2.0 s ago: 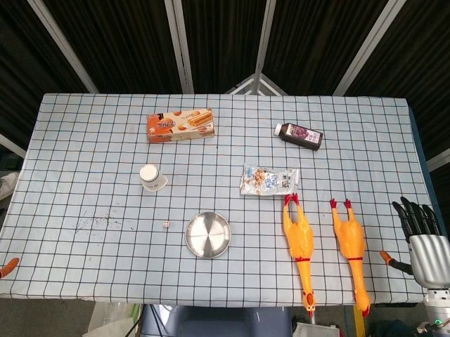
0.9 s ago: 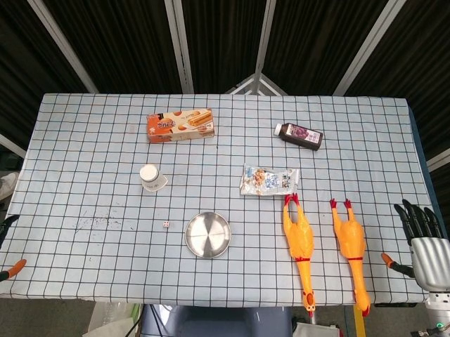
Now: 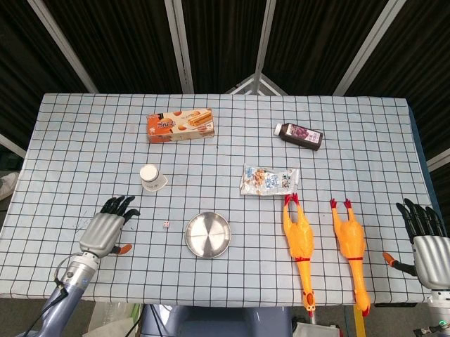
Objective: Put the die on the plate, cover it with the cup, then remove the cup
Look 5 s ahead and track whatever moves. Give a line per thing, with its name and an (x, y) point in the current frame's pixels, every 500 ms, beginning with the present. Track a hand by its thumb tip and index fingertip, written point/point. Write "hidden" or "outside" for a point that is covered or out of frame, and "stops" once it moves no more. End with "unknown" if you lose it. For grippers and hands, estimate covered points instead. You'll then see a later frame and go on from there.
small white die: (166, 224) (166, 224) (166, 224) (166, 224) (166, 224) (166, 224) (166, 224) (166, 224) (165, 224) (168, 222) (177, 221)
left robot hand: (131, 246)/(139, 214) (157, 234)/(164, 212) (165, 234)/(169, 217) (166, 233)/(171, 216) (166, 231)/(170, 218) (168, 230)/(171, 219) (168, 229)/(171, 220) (167, 228)/(170, 220) (166, 227)/(167, 220) (169, 226)/(170, 218) (177, 225)/(179, 217)

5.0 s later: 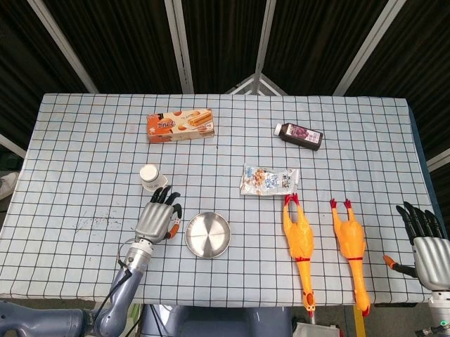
small white die: (177, 221) (203, 232) (212, 233) stops
left robot hand: (177, 225)/(179, 217) (203, 237)/(206, 228) (202, 240)/(212, 211) (178, 222)/(186, 183) (134, 196)/(136, 154) (142, 191)/(141, 145) (141, 187)/(140, 147) (144, 185)/(144, 152) (154, 185)/(156, 158) (158, 184)/(162, 162) (162, 183)/(165, 166)
right robot hand: (385, 256)/(397, 206) (387, 256)/(401, 206) (387, 256)/(401, 206) (388, 257)/(402, 207) (386, 259)/(400, 209) (386, 259)/(399, 209) (390, 257)/(404, 208) (395, 254)/(410, 206) stops

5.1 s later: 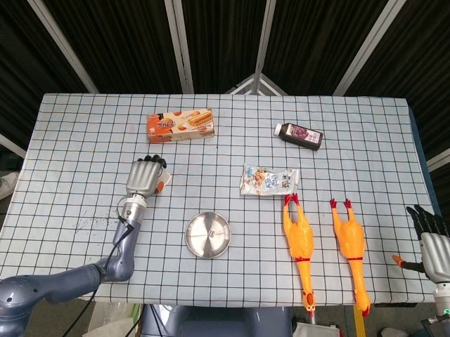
white paper cup: (157, 176) (157, 175) (163, 175) (181, 185) (206, 209) (218, 230) (213, 228) (213, 230) (212, 230) (211, 232) (209, 231)
left robot hand: (162, 183)/(165, 166) (165, 178)/(165, 168) (169, 178)/(170, 168) (186, 187)/(187, 177) (211, 212)/(214, 202) (224, 233)/(227, 223) (220, 232)/(223, 222) (221, 233)/(225, 224) (220, 235)/(226, 225) (220, 240)/(226, 230) (215, 241)/(227, 224)

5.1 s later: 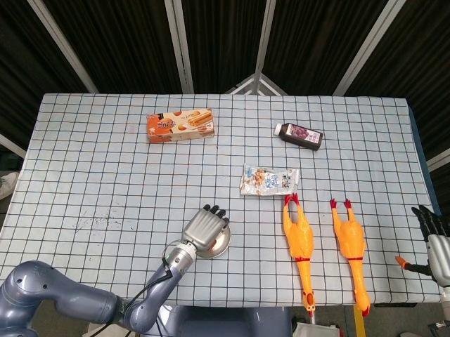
white paper cup: (208, 231) (206, 230) (205, 231) (205, 232) (206, 232) (208, 233) (210, 232) (212, 233) (216, 235) (218, 234) (220, 237)
round metal plate: (208, 234) (208, 234) (208, 234) (208, 234) (208, 235) (209, 235) (209, 235) (210, 236) (212, 238) (214, 239) (216, 242)
left robot hand: (214, 242)/(228, 223) (205, 239)/(219, 214) (198, 241)/(216, 210) (197, 241)/(214, 211) (198, 239)/(212, 214) (201, 240)/(214, 215) (202, 239)/(215, 215) (205, 240)/(217, 218) (210, 243)/(219, 221) stops

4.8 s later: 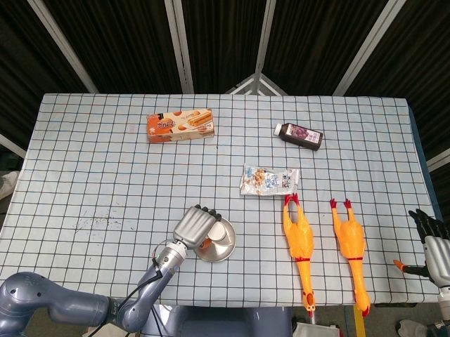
white paper cup: (217, 233) (224, 242) (217, 233) (223, 242) (219, 242) (215, 236) (217, 243) (210, 234) (217, 233) (165, 194) (131, 191)
round metal plate: (214, 239) (219, 246) (216, 242) (219, 247) (218, 248) (212, 240) (215, 246) (207, 237) stops
left robot hand: (210, 240)/(220, 218) (215, 249)/(226, 229) (208, 239)/(220, 218) (215, 249)/(225, 228) (211, 249)/(222, 227) (206, 243)/(219, 221) (211, 252)/(221, 230) (202, 242)/(214, 219) (208, 242)/(220, 219) (161, 204)/(165, 180) (129, 201)/(129, 178)

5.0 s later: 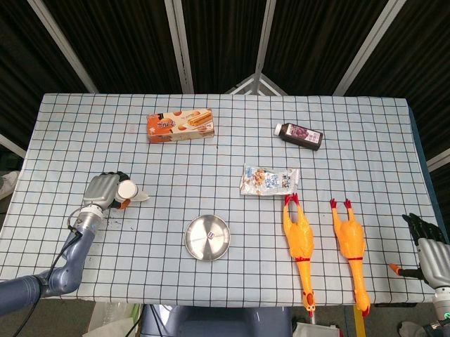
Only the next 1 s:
white paper cup: (131, 191) (136, 198) (138, 200)
left robot hand: (129, 201)/(129, 178) (134, 210)/(138, 183) (122, 212)/(127, 180)

